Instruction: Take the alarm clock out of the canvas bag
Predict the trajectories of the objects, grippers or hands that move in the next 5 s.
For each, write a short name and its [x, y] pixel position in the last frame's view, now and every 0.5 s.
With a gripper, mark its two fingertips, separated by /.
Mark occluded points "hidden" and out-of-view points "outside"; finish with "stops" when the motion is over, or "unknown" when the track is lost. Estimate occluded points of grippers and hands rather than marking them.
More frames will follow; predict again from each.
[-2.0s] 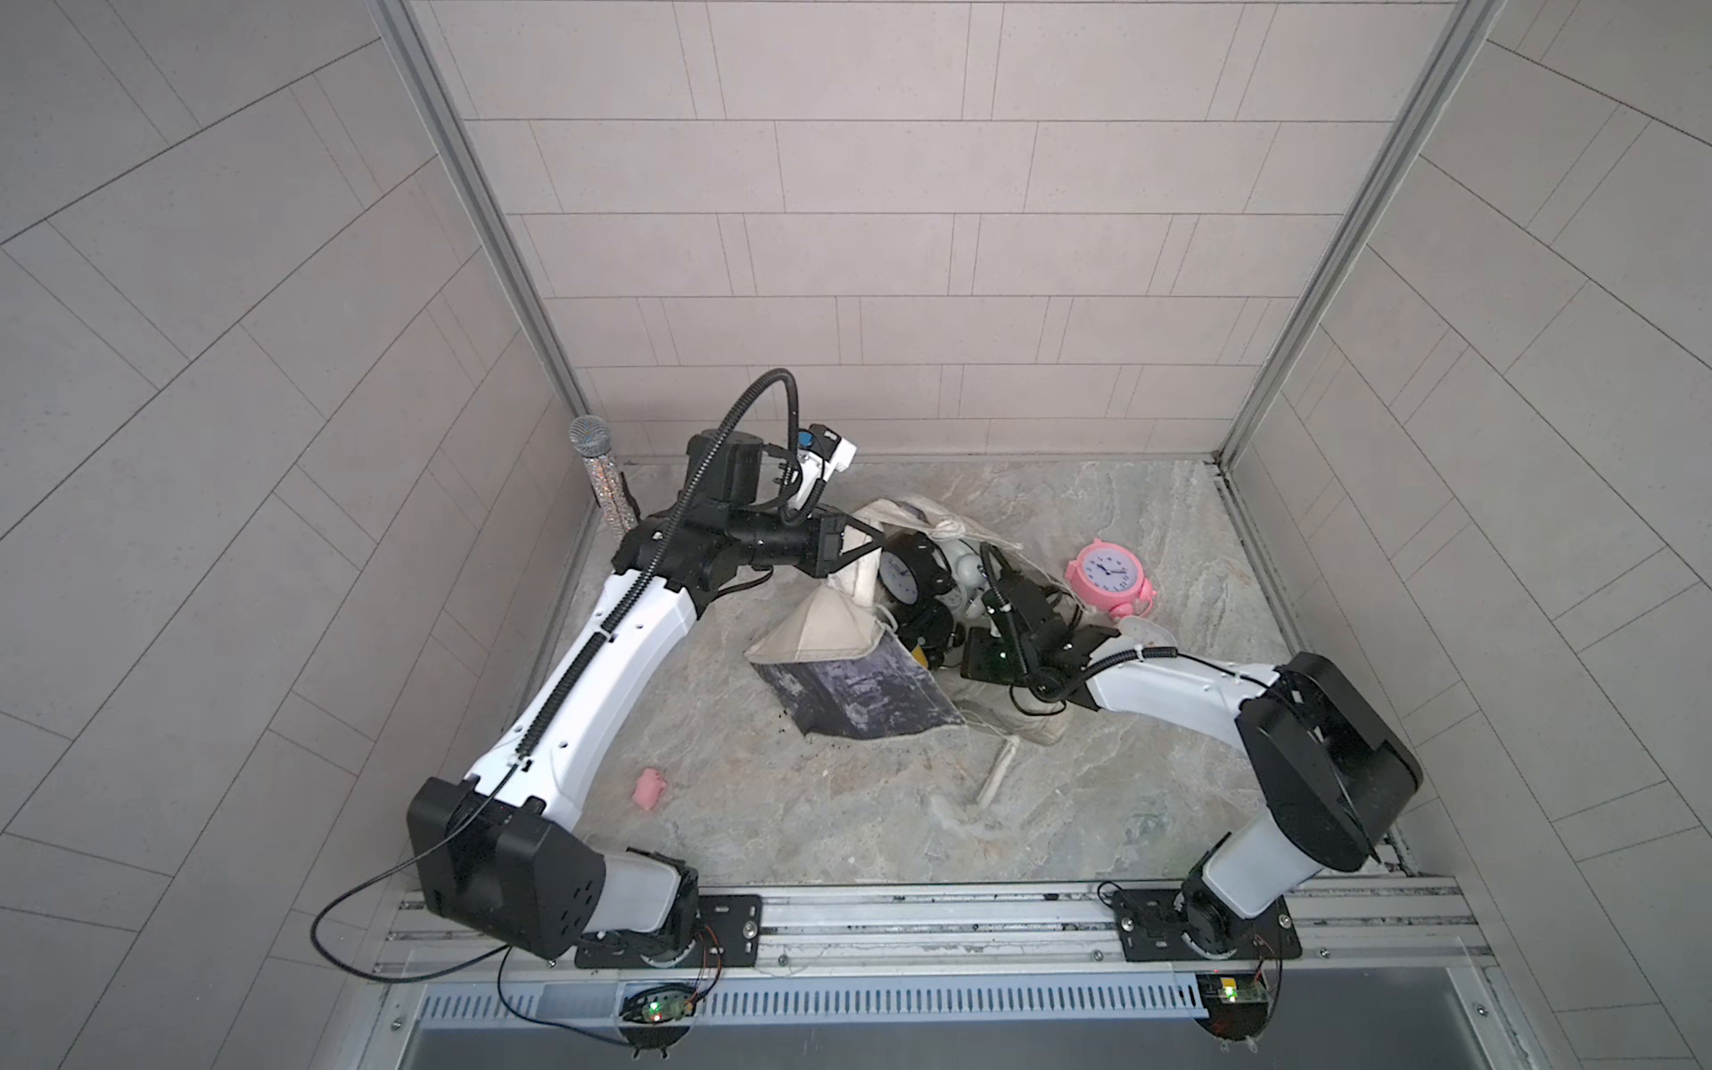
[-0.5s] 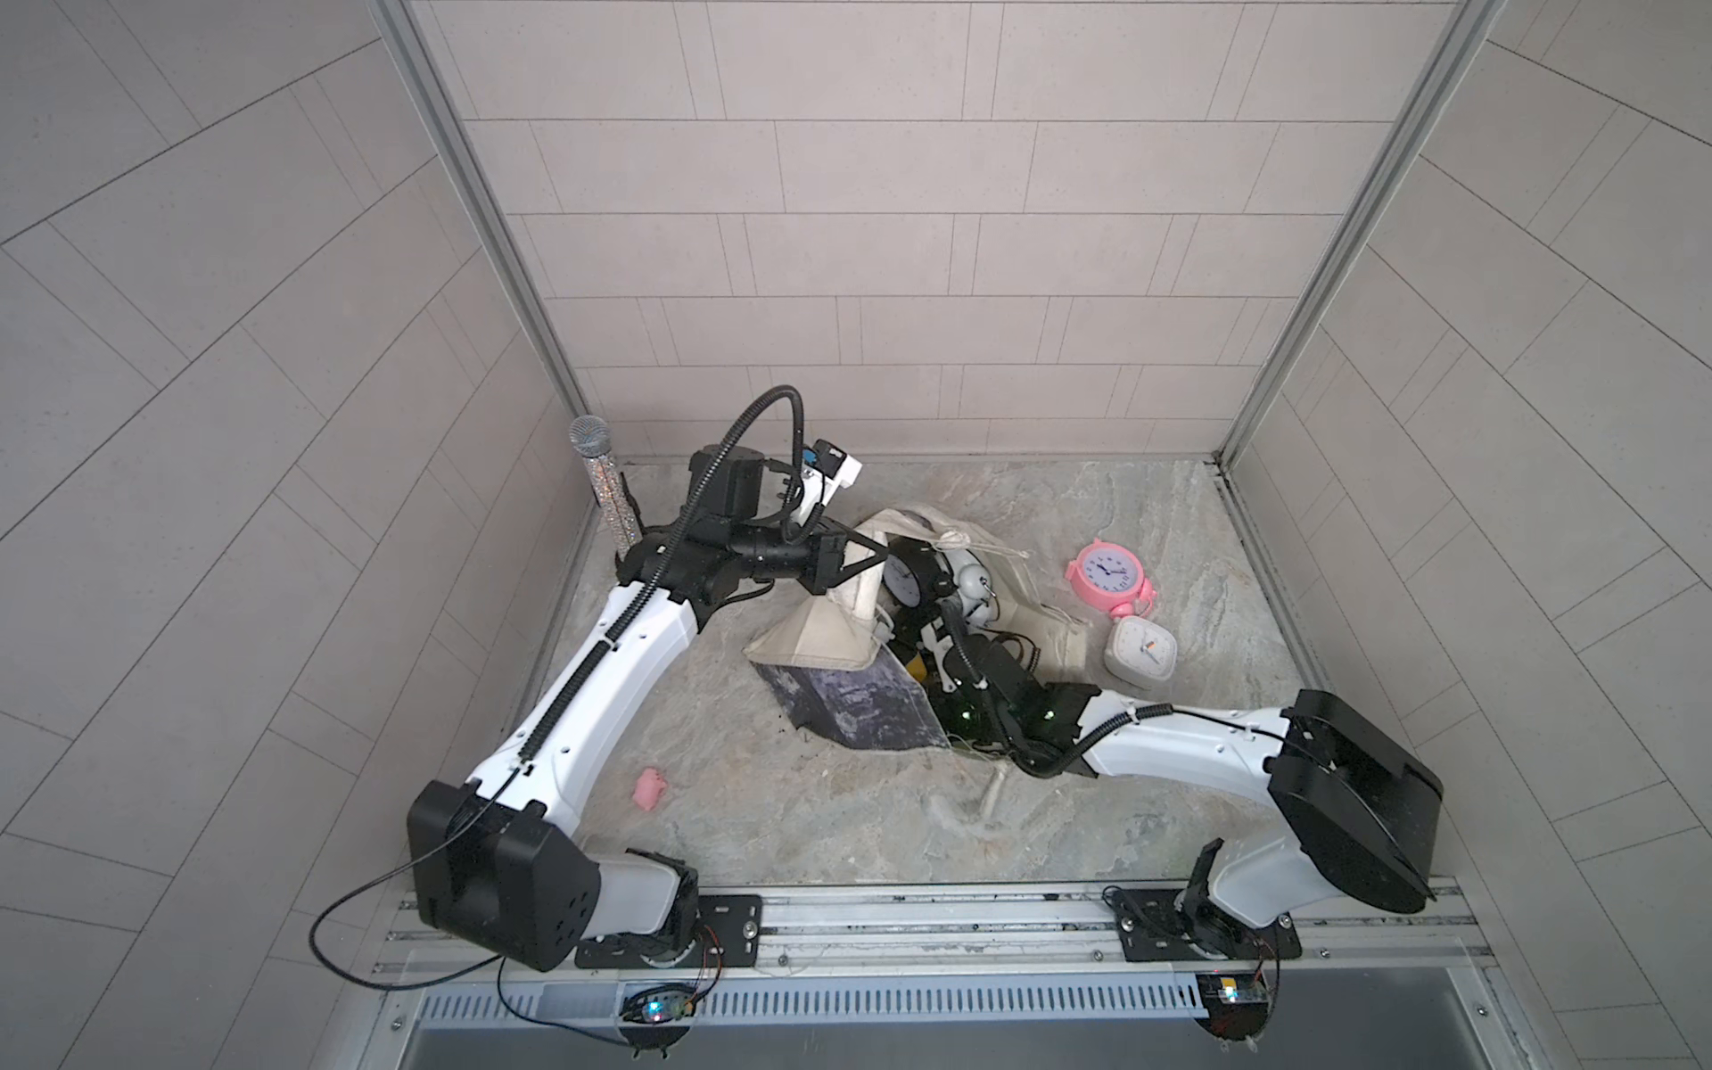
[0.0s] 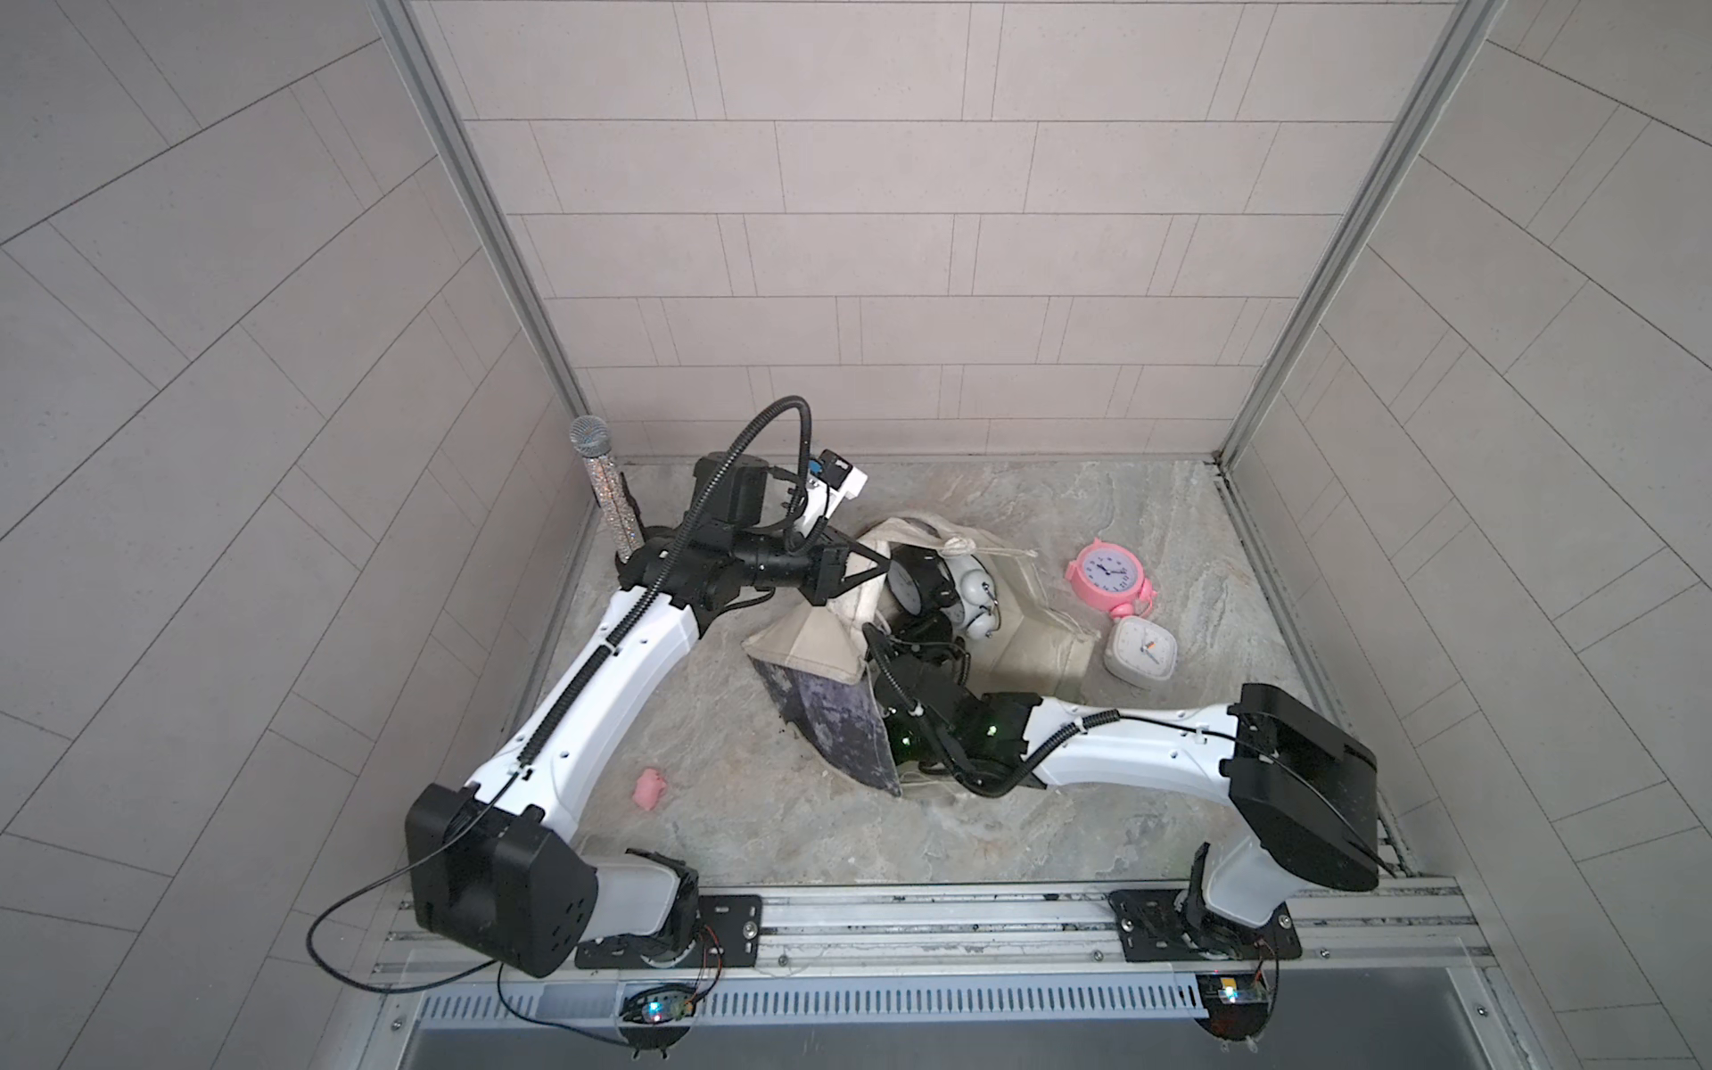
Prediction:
yellow rectangular alarm clock: hidden [891, 695] [893, 685] [893, 685] [893, 685] [893, 686] [893, 687] hidden [888, 682] [902, 687] [925, 690]
white round alarm clock: hidden hidden [875, 639] [875, 639] [875, 639] [875, 640] [875, 643] [875, 645] hidden hidden [888, 683]
right gripper: [861, 690]/[853, 720] [869, 704]/[861, 736] [923, 658]/[915, 693] [910, 653]/[902, 688] [906, 657]/[898, 692] [893, 662]/[886, 697] [871, 665]/[865, 702] [868, 666]/[864, 700] [870, 661]/[867, 689] [894, 659]/[891, 684] [929, 659]/[927, 686]

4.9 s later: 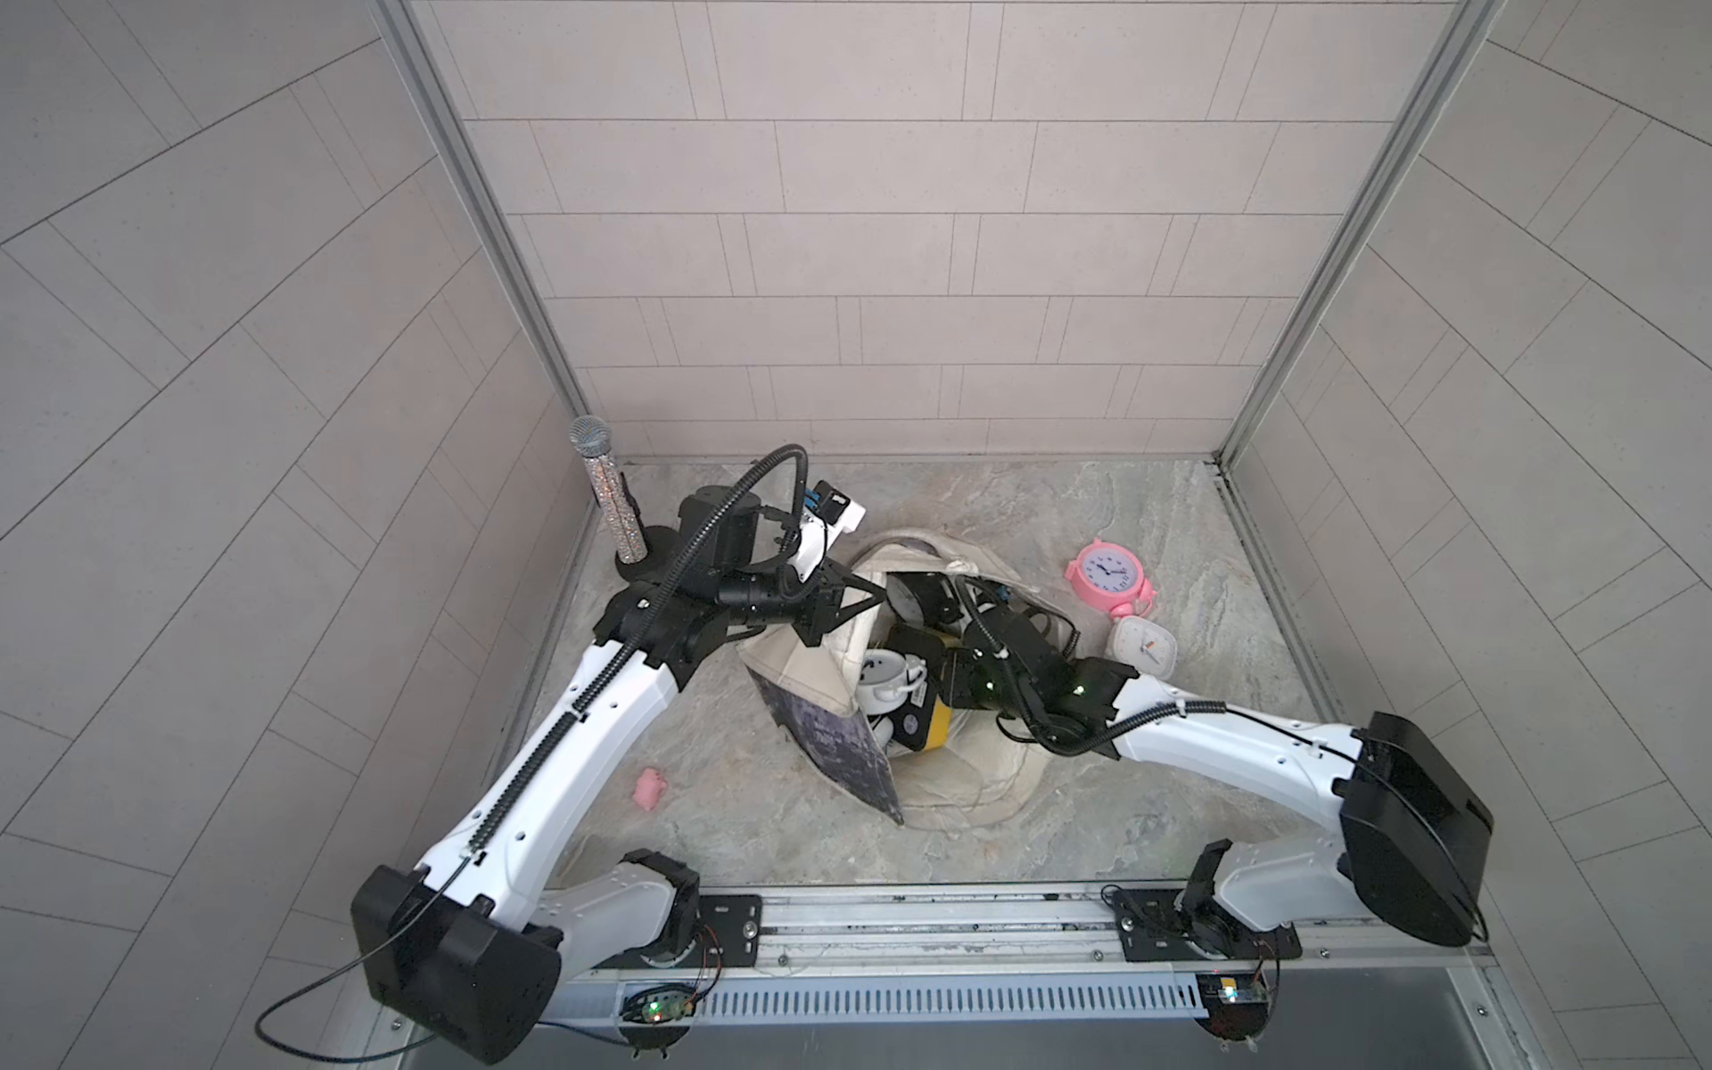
yellow rectangular alarm clock: [920, 693] [944, 680] [995, 658] [1142, 618] [1182, 657] [1162, 698] [1147, 714] [1155, 704] [1151, 701] [1134, 701] [1129, 700]
white round alarm clock: [888, 682] [888, 688] [897, 699] [912, 718] stops
right gripper: [923, 661]/[920, 687] [954, 653]/[953, 682] [1015, 636]/[1015, 669] [1152, 608]/[1152, 644] [1169, 645]/[1182, 650] [1142, 684]/[1159, 680] [1125, 703]/[1143, 697] [1127, 693]/[1146, 684] [1119, 686]/[1143, 673] [1103, 687]/[1137, 671] [1099, 677]/[1135, 662]

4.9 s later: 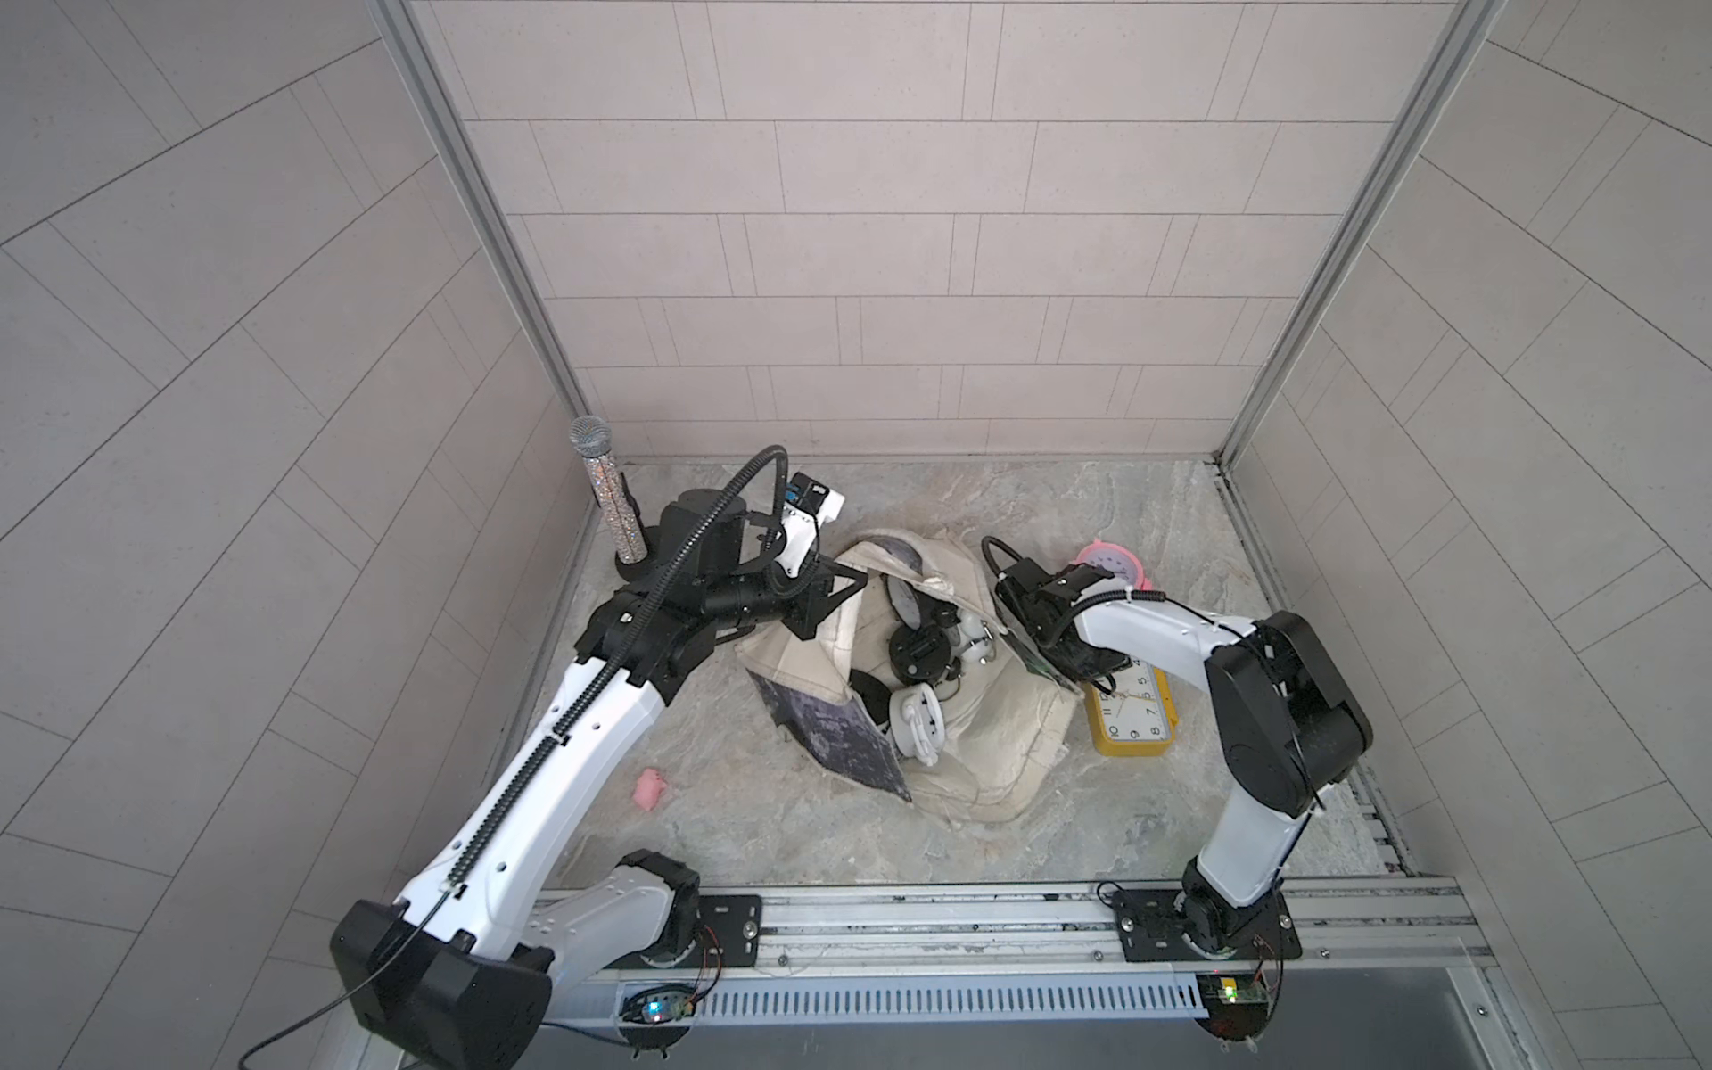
white round alarm clock: [915, 722] [915, 722] [915, 722] hidden hidden hidden hidden hidden [931, 706] [947, 679] [1005, 625]
left gripper: [867, 575]/[867, 580] [867, 575]/[867, 580] [867, 575]/[867, 580] [867, 575]/[867, 580] [867, 575]/[867, 580] [867, 575]/[867, 580] [867, 575]/[867, 580] [867, 575]/[867, 580] [864, 572]/[864, 578] [843, 556]/[843, 562] [835, 558]/[835, 563]
right gripper: [1099, 687]/[1137, 669] [1097, 637]/[1126, 637] [1019, 642]/[1049, 626] [957, 678]/[983, 663] [895, 715]/[917, 701] [891, 730]/[923, 712] [896, 733]/[928, 714] [902, 728]/[923, 714] [928, 720]/[942, 698] [952, 682]/[963, 666] [1014, 612]/[1021, 597]

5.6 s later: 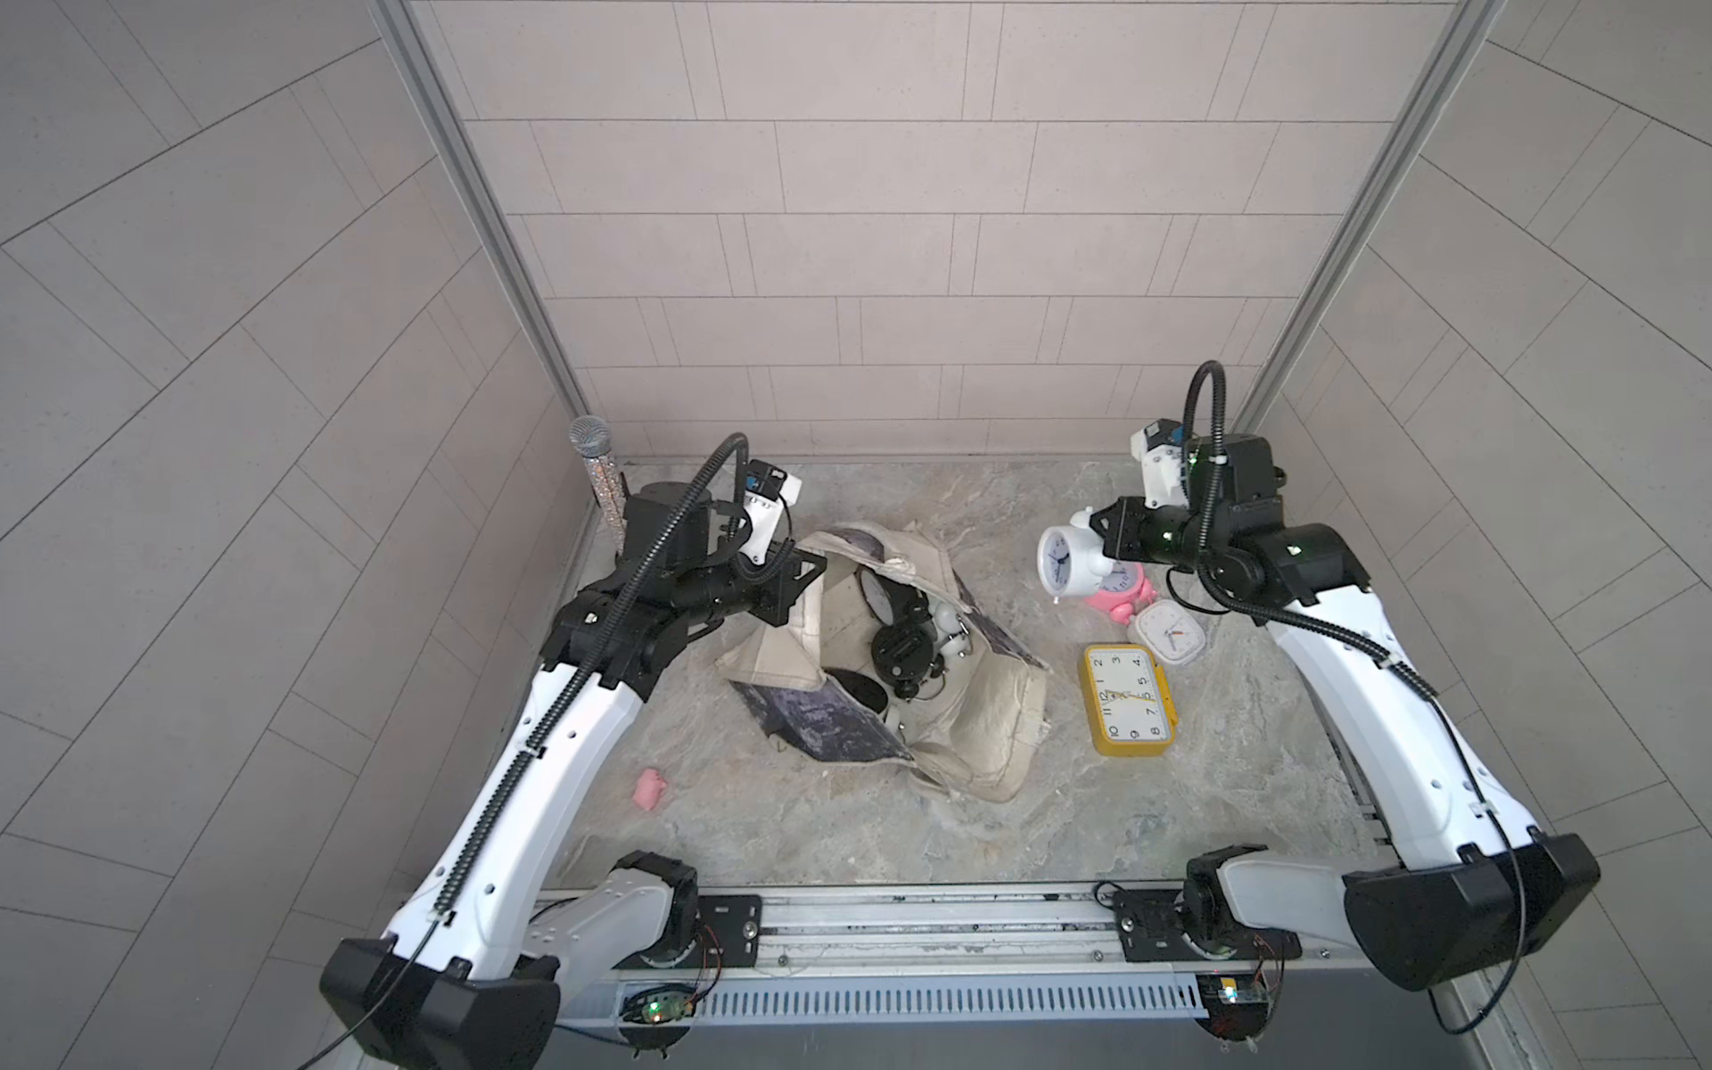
white round alarm clock: [1075, 559] [1033, 573] [1014, 588] [1018, 597] stops
right gripper: [1089, 527]/[1091, 514] [1047, 542]/[1052, 529] [1029, 562]/[1035, 548] [1041, 574]/[1046, 561] [1057, 583]/[1062, 570] [1057, 595]/[1064, 581] [1059, 601]/[1068, 587] [1067, 592]/[1077, 576] [1075, 534]/[1083, 521] [984, 624]/[994, 603] [899, 710]/[913, 686]

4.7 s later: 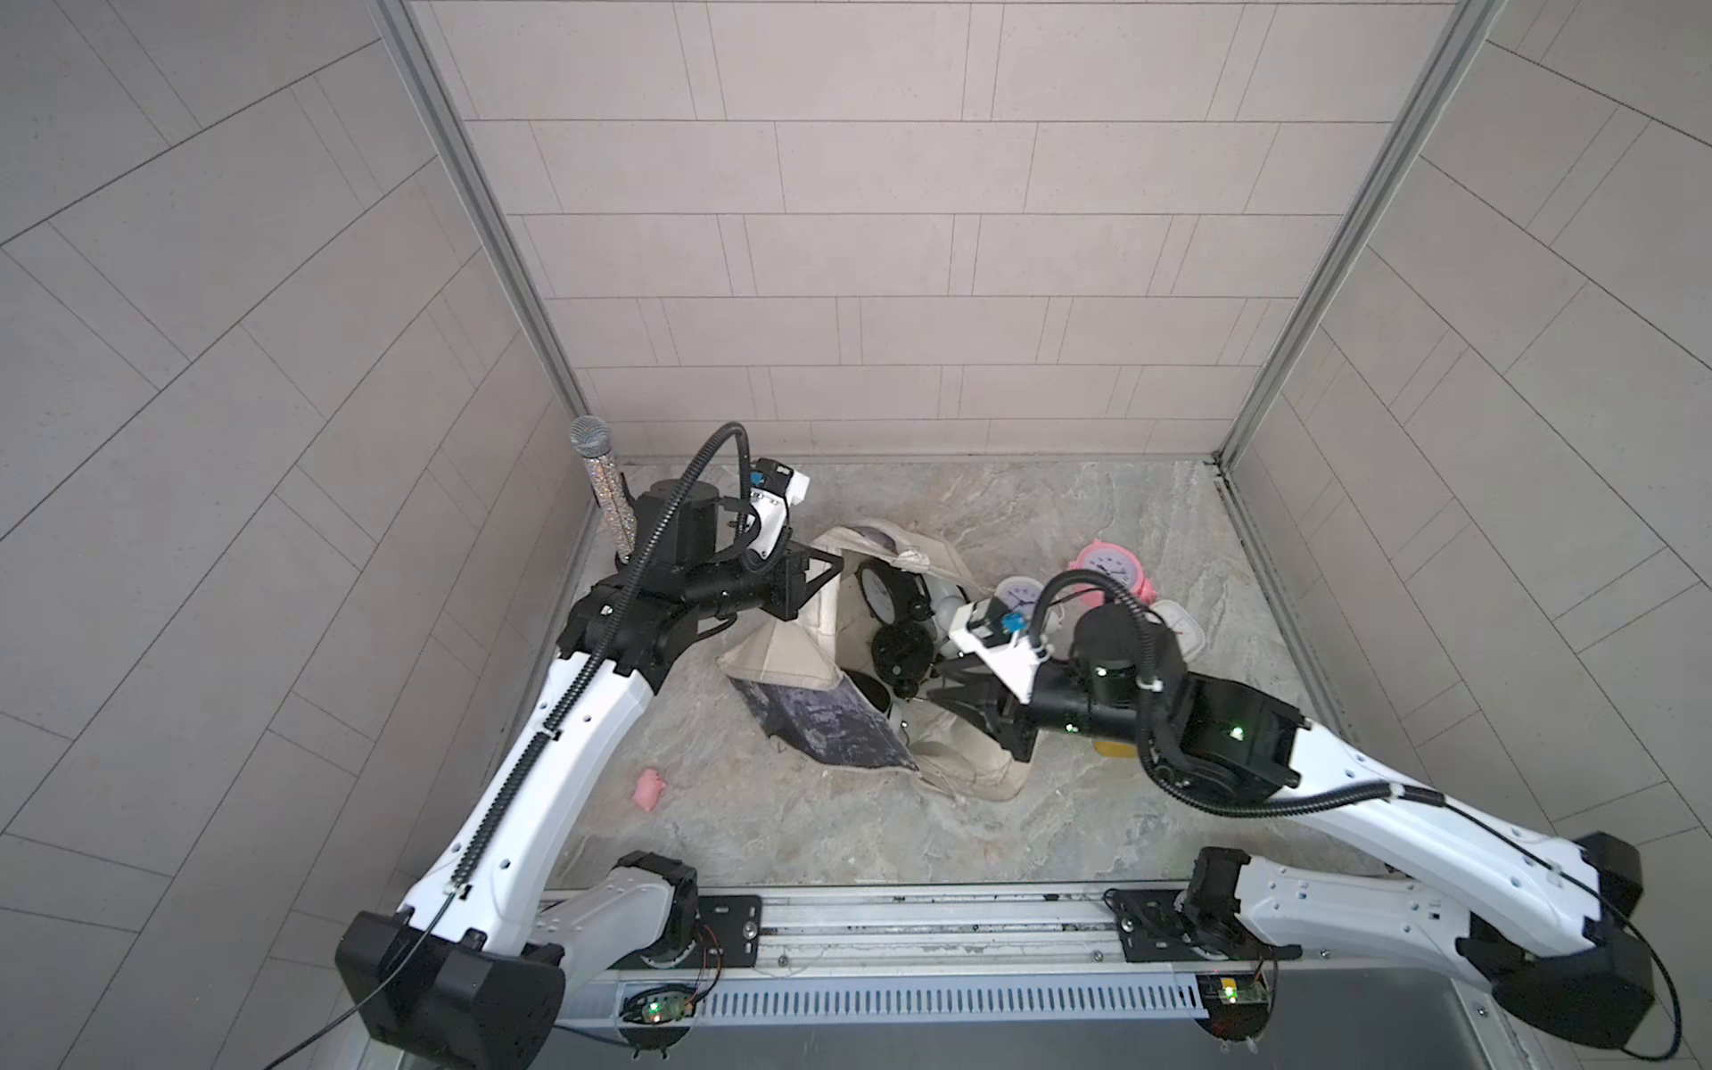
right gripper: [920, 695]/[931, 669] [885, 720]/[902, 698] [835, 752]/[859, 733] [833, 719]/[861, 700] [834, 703]/[864, 684] [837, 697]/[868, 678] [844, 689]/[876, 670] [852, 681]/[877, 667] [866, 667]/[884, 653] [878, 670]/[894, 656] [899, 671]/[911, 658]

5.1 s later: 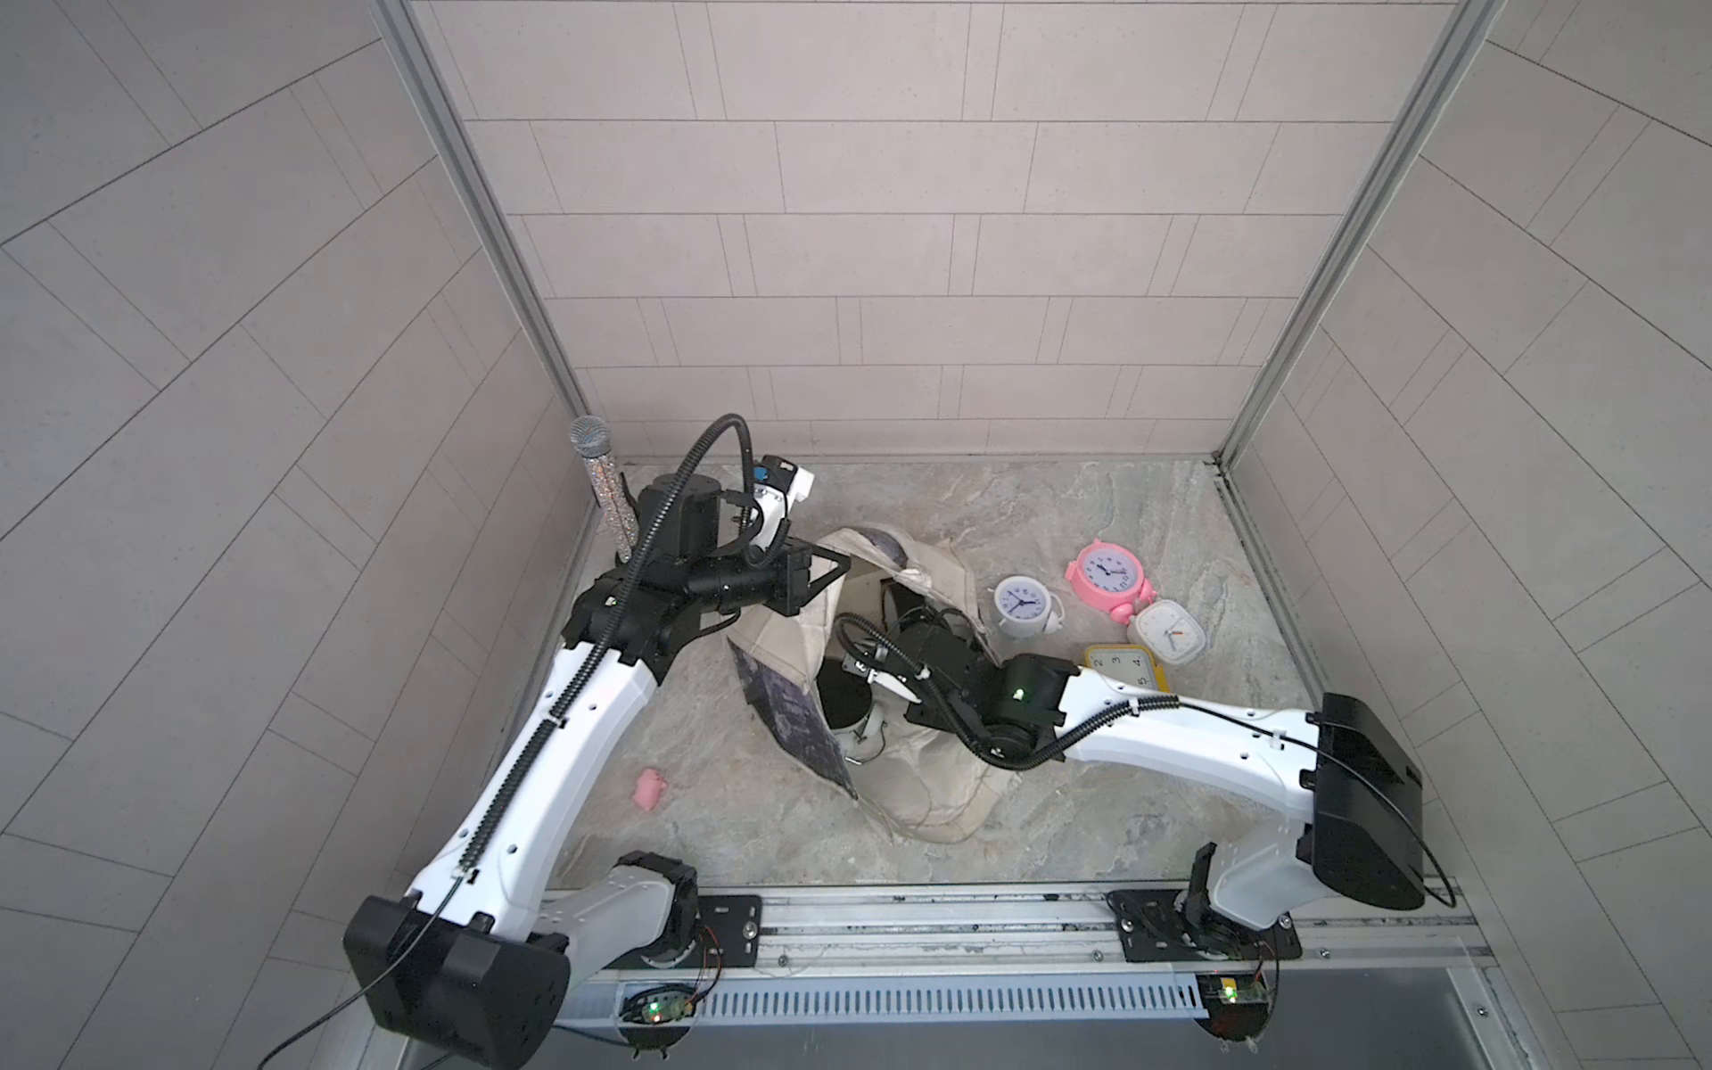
white round alarm clock: [1024, 605] [1024, 605] [1024, 605] [1024, 605] [1024, 605] [1024, 605] [1024, 605] [1024, 602] [1033, 573] stops
black twin-bell alarm clock: [917, 645] [939, 629] [977, 597] [1038, 548] [1085, 550] [1063, 613] [1017, 647] [1006, 637] [1024, 615] stops
right gripper: [904, 671]/[915, 658] [933, 655]/[943, 642] [997, 612]/[1006, 598] [1069, 568]/[1077, 555] [1109, 580]/[1115, 567] [1086, 636]/[1092, 623] [1038, 666]/[1043, 653] [1030, 655]/[1035, 642] [1050, 634]/[1056, 621] [1059, 634]/[1064, 621] [1059, 650]/[1065, 631]

